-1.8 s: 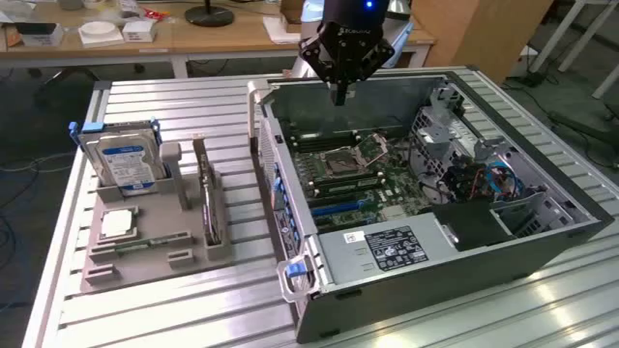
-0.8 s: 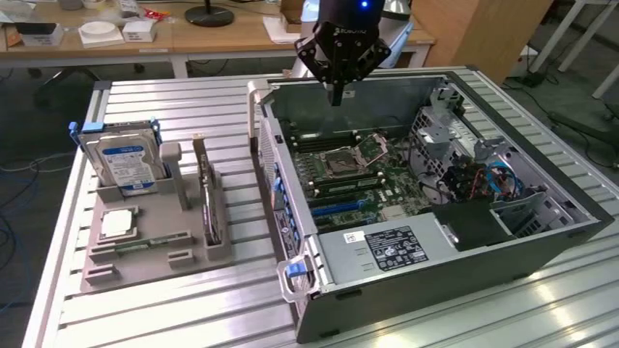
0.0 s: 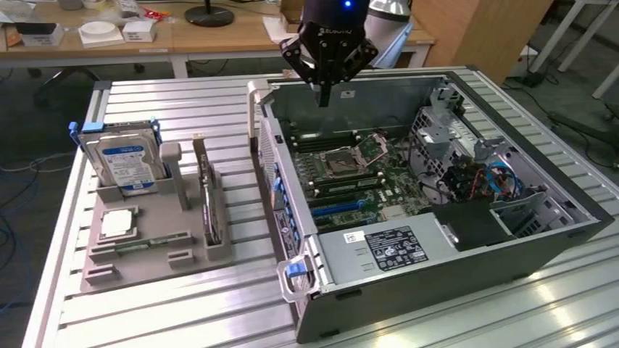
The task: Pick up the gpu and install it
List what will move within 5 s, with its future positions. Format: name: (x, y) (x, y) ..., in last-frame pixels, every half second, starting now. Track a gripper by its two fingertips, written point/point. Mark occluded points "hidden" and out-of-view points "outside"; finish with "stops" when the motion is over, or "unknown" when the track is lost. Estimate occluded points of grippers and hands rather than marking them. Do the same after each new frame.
gripper: (321, 105)/(321, 105) (315, 105)/(315, 105) (310, 106)/(310, 106) (303, 107)/(303, 107) (296, 107)/(296, 107) (290, 108)/(290, 108) (285, 108)/(285, 108) (279, 109)/(279, 109) (274, 109)/(274, 109) (269, 110)/(268, 110) (261, 111)/(261, 111)

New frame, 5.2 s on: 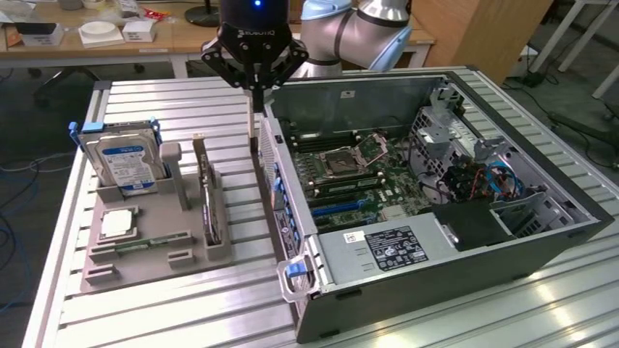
gripper: (258, 111)/(258, 111) (250, 112)/(250, 112) (241, 113)/(241, 113) (235, 113)/(235, 113) (228, 114)/(228, 114) (222, 115)/(222, 115) (216, 115)/(216, 115) (210, 116)/(210, 116) (204, 116)/(204, 117) (199, 117)/(198, 117) (194, 117)/(194, 117)

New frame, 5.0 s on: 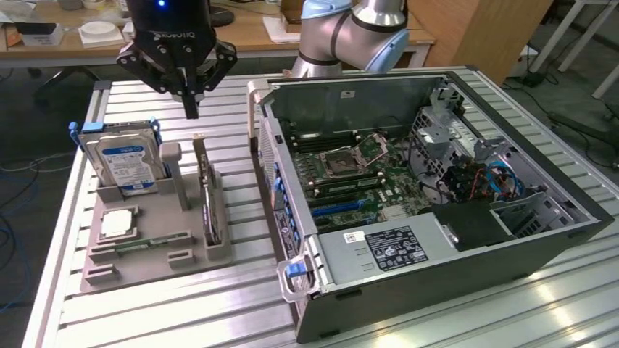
gripper: (194, 117)/(194, 117) (192, 118)/(191, 118) (192, 118)/(191, 118) (192, 118)/(191, 118) (193, 118)/(190, 118) (200, 117)/(183, 118) (206, 116)/(176, 118) (206, 117)/(176, 119) (206, 119)/(176, 120) stops

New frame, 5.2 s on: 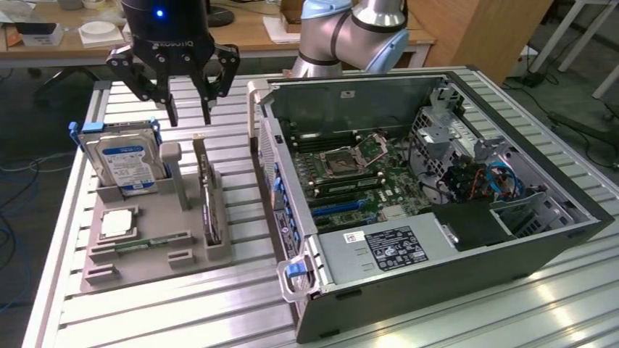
gripper: (207, 123)/(177, 125) (207, 124)/(177, 126) (207, 125)/(177, 127) (207, 127)/(177, 129) (207, 129)/(177, 131) (207, 132)/(177, 134) (207, 136)/(178, 137) (207, 139)/(178, 141) (208, 142)/(178, 144) (208, 145)/(178, 147) (208, 148)/(178, 149)

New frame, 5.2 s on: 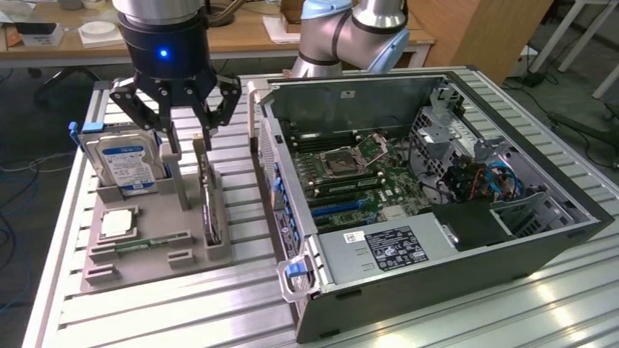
gripper: (208, 149)/(178, 151) (208, 152)/(179, 154) (208, 155)/(179, 157) (208, 158)/(179, 160) (208, 160)/(179, 162) (209, 162)/(180, 164) (209, 163)/(180, 165) (209, 165)/(180, 167) (209, 167)/(180, 169) (209, 169)/(181, 171) (209, 173)/(181, 175)

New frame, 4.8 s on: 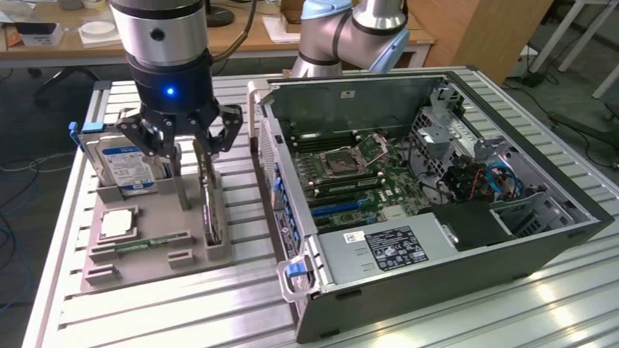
gripper: (209, 171)/(181, 173) (209, 176)/(181, 178) (210, 179)/(182, 181) (210, 181)/(182, 183) (210, 182)/(183, 184) (211, 185)/(184, 187) (212, 187)/(185, 189) stops

